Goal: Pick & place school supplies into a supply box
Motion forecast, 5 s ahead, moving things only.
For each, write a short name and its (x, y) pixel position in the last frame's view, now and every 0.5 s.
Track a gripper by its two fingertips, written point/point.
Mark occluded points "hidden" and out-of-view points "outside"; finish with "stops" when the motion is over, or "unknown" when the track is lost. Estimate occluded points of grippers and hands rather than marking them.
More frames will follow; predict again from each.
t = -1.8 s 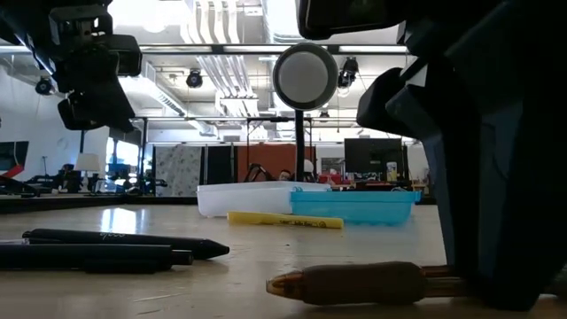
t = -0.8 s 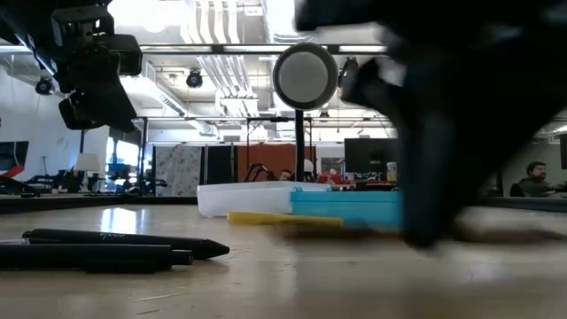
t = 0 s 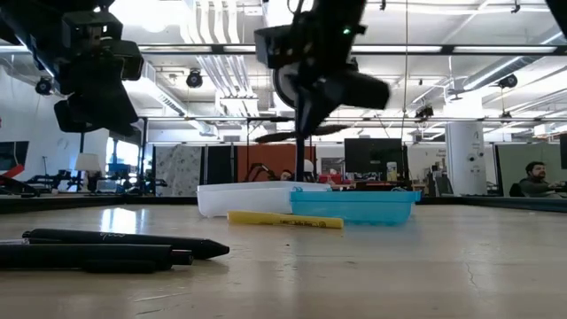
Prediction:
brown pen: (301, 134) (285, 148) hidden hidden hidden hidden hidden hidden hidden hidden hidden
robot's left gripper: (133, 127)/(136, 116) (130, 126)/(132, 115) (129, 125)/(130, 114) (82, 87)/(80, 71) outside outside outside outside outside outside outside
robot's right gripper: (303, 135)/(302, 134) (285, 152)/(283, 150) (290, 151)/(282, 146) (328, 119)/(324, 117) (382, 96)/(375, 96) (386, 111)/(378, 110) (386, 112)/(378, 110) (386, 113)/(378, 111) (389, 117)/(380, 115) (399, 130)/(390, 127) (395, 109)/(388, 105)

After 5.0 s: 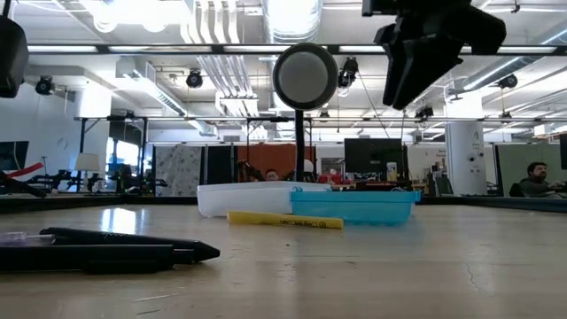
translucent purple pen: (18, 239) (72, 121) (270, 233) (334, 232) (356, 232) (357, 232) (357, 232) (357, 232) (360, 197) (363, 120) hidden
black pen with white logo: (130, 244) (173, 240) stops
robot's left gripper: outside (56, 105)/(56, 104) (213, 126)/(213, 126) (210, 132)/(210, 132) (183, 109)/(183, 109) (106, 97)/(106, 97) (70, 92)/(70, 92) (70, 84)/(70, 84) (71, 87)/(71, 87) (77, 86)/(77, 86) (87, 91)/(87, 91)
robot's right gripper: (395, 109)/(388, 105) (394, 75)/(392, 74) (414, 79)/(414, 80) (456, 113)/(454, 117) (420, 102)/(429, 119) (368, 155)/(393, 167) (325, 191)/(380, 199) (317, 229)/(371, 232) (354, 246)/(372, 245) (337, 162)/(339, 162) (272, 107)/(273, 107)

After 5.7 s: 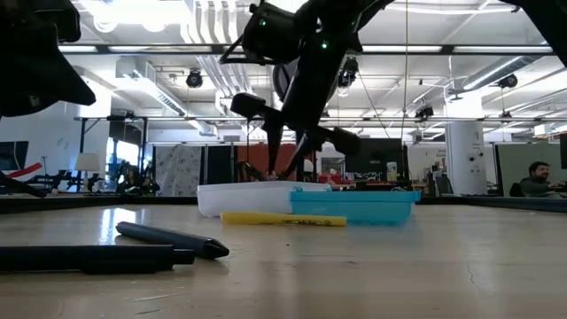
black pen with clip: (80, 258) (80, 258) (80, 258) (80, 258) (82, 255) (81, 233) (105, 184) (218, 109) (245, 163) hidden hidden
robot's left gripper: (89, 92)/(89, 92) (56, 94)/(46, 83) (5, 99)/outside outside (9, 257)/outside (4, 289)/outside outside (232, 108)/(233, 108) (252, 167)/(253, 166) (252, 162)/(258, 158) (213, 111)/(207, 100)
robot's right gripper: (273, 173)/(282, 176) (261, 99)/(279, 108) (368, 61)/(375, 66) (435, 90)/(432, 88) (457, 90)/(455, 91) (463, 99)/(463, 100) (447, 91)/(448, 91) (402, 78)/(412, 82) (401, 79)/(413, 84) (407, 91)/(419, 94) (411, 94)/(421, 97)

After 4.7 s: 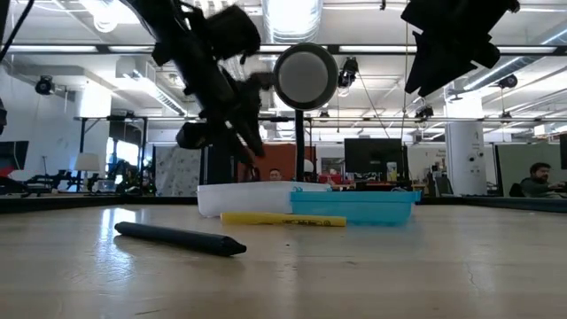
black pen with white logo: (180, 238) (180, 238) (180, 238) (182, 236) (184, 235) (166, 182) hidden hidden hidden hidden hidden
robot's left gripper: (251, 160)/(260, 153) (170, 115)/(152, 108) (181, 171)/(162, 170) (177, 213)/(154, 217) (167, 242)/(161, 243) (165, 183)/(165, 182) (258, 142)/(259, 142) (265, 142)/(274, 133) (227, 120)/(221, 112) (242, 179)/(239, 179) (267, 197)/(263, 201)
robot's right gripper: (408, 92)/(419, 95) (412, 95)/(422, 98) (416, 98)/(425, 101) (422, 101)/(430, 103) (424, 102)/(432, 103) (422, 101)/(431, 103) (419, 100)/(428, 101) (422, 101)/(430, 103) (426, 107)/(433, 108) stops

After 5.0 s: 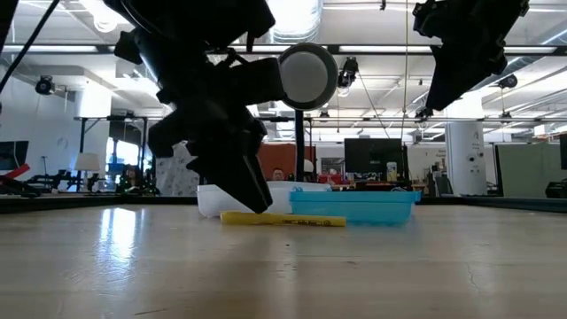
yellow highlighter: (283, 220) (283, 220) (281, 220) (277, 220) (273, 199) (249, 141) (264, 158) hidden hidden hidden hidden
robot's left gripper: (267, 197)/(263, 201) (275, 203)/(272, 207) (270, 214)/(266, 219) (260, 222)/(257, 225) (271, 194)/(271, 194) (245, 138)/(246, 137) (270, 151)/(270, 151) (232, 150)/(232, 150) (202, 188)/(202, 188) (209, 199)/(209, 199) (222, 206)/(222, 206)
robot's right gripper: (429, 108)/(436, 109) (433, 113)/(439, 114) (435, 117)/(441, 118) (436, 118)/(442, 118) (436, 118)/(441, 118) (436, 118)/(441, 118) (431, 115)/(438, 115) (463, 127)/(472, 127) (461, 184)/(468, 187) (444, 204)/(451, 207) (431, 220)/(438, 223)

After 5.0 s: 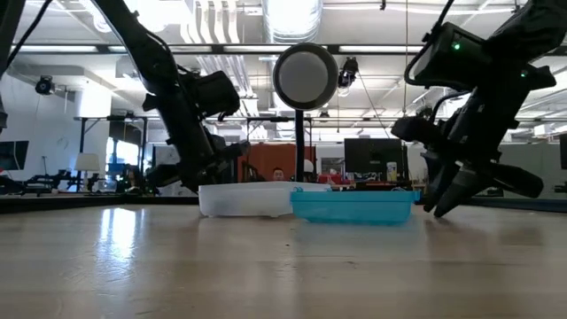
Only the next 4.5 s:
white supply box with blue lid: (307, 203) (297, 200) (290, 193) (285, 185) (285, 178) (291, 171) (304, 169) (317, 175) (326, 183) (336, 191)
robot's left gripper: (222, 206)/(222, 206) (230, 207)/(230, 207) (230, 206)/(230, 206) (230, 206)/(230, 206) (230, 206)/(231, 206) (237, 203)/(237, 203) (254, 201)/(254, 201) (292, 196)/(292, 196) (274, 207)/(274, 207) (273, 195)/(273, 195)
robot's right gripper: (431, 220)/(438, 223) (406, 215)/(412, 218) (395, 185)/(401, 188) (381, 166)/(386, 170) (373, 147)/(378, 151) (367, 139)/(371, 143) (360, 133)/(364, 137) (362, 135)/(366, 140) (365, 151)/(369, 155) (354, 143)/(358, 147)

